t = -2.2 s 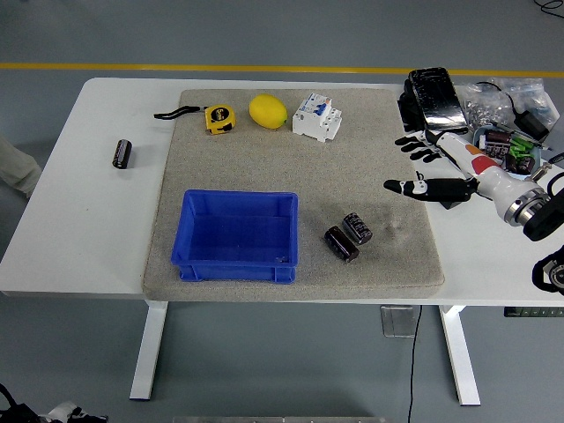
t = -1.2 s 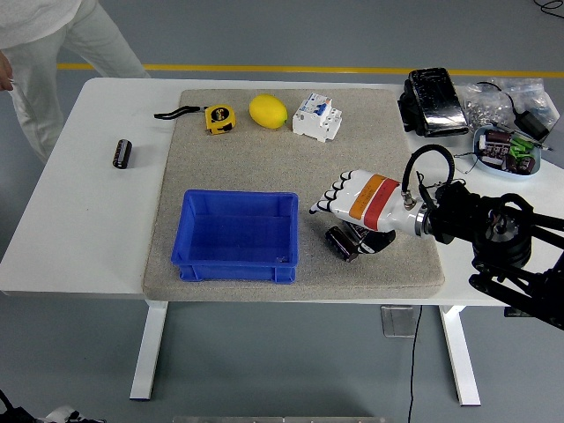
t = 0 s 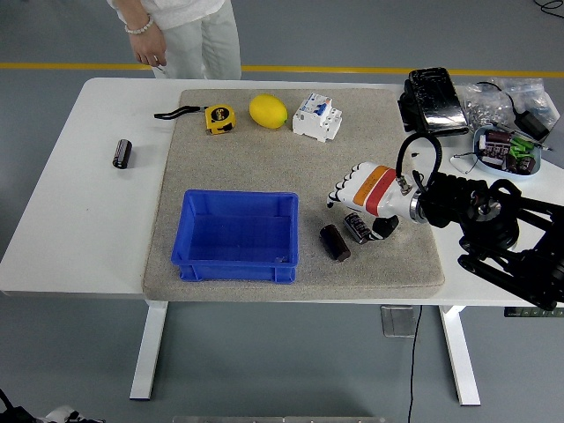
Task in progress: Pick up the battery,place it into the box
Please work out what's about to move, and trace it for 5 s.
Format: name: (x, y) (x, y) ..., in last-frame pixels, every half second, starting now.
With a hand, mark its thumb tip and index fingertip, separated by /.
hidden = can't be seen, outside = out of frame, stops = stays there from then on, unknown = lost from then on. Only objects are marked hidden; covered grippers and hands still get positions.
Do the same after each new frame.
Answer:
black cylindrical battery: (357, 228) (357, 228) (357, 229) (358, 230) (362, 228) (347, 216) (293, 223) (255, 229) (264, 234) (273, 240) (272, 240)
right robot hand: (368, 238)/(329, 206) (370, 242)/(333, 211) (368, 246)/(333, 215) (369, 249)/(340, 220) (367, 246)/(346, 222) (349, 234)/(331, 211) (296, 240)/(273, 217) (259, 246)/(235, 224) (264, 237)/(230, 202) (309, 231)/(270, 190) (339, 243)/(303, 203)
human hand on the left: (165, 63)/(157, 67) (182, 37)/(180, 47) (186, 18)/(183, 26) outside outside outside outside outside outside outside outside

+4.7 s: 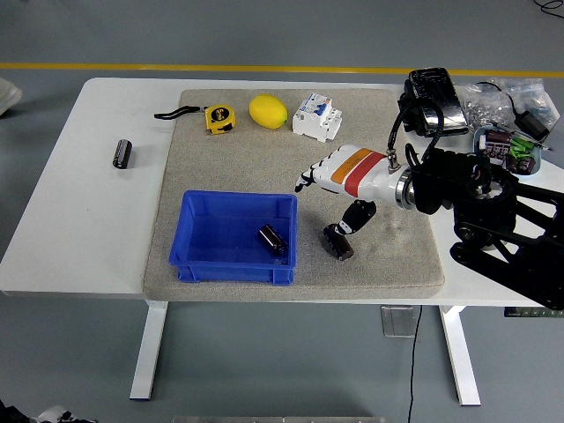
black cylindrical battery: (338, 241) (338, 241) (337, 241) (337, 241) (343, 244) (333, 230) (306, 212) (260, 223) (241, 226) (222, 249) (235, 245)
right robot hand: (334, 230)/(296, 190) (342, 251)/(308, 212) (345, 263)/(316, 223) (343, 266)/(320, 230) (344, 267)/(327, 236) (333, 254)/(319, 223) (304, 236)/(290, 205) (259, 246)/(242, 213) (243, 247)/(223, 217) (239, 237)/(208, 195) (264, 187)/(244, 131)

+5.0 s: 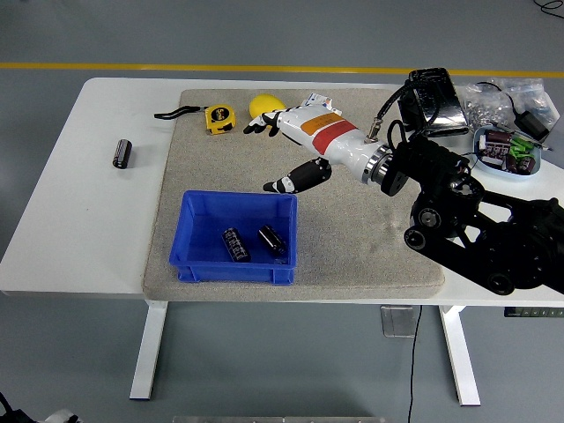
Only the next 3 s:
black cylindrical battery: (235, 245) (223, 249) (234, 246) (225, 249) (234, 246) (225, 248) (231, 246)
right robot hand: (264, 187)/(244, 131) (353, 126)/(360, 80) (471, 140)/(448, 112) (512, 153)/(486, 141) (500, 168)/(477, 147) (496, 163)/(474, 139) (494, 158)/(470, 132)

